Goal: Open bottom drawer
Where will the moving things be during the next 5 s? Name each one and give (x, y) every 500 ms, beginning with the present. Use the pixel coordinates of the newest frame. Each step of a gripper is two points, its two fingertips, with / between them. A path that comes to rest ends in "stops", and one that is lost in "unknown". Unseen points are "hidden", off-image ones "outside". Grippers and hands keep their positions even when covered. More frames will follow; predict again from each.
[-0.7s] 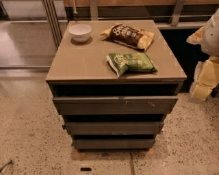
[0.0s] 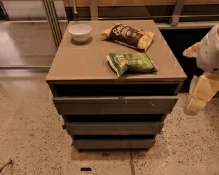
robot gripper: (183, 54)/(189, 113) (172, 80)/(177, 135) (161, 106)/(166, 156) (152, 126)/(158, 172) (150, 133)/(156, 174) (144, 135)/(147, 174) (142, 138)/(145, 174) (140, 141)/(142, 174) (137, 142)/(139, 174) (135, 143)/(136, 174) (135, 142)/(136, 174)

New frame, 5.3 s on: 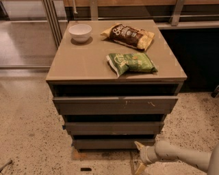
gray drawer: (114, 142) (114, 142) (114, 142) (114, 142) (114, 142) (114, 142) (114, 142) (114, 142) (114, 143) (114, 146) (114, 152)
robot gripper: (135, 142)/(136, 174) (136, 139)/(136, 170) (136, 137)/(136, 167) (135, 136)/(135, 165) (133, 135)/(132, 161) (132, 135)/(131, 161) (132, 136)/(131, 163) (132, 136)/(131, 163) (133, 137)/(133, 164) (134, 142)/(137, 169) (136, 149)/(140, 173)

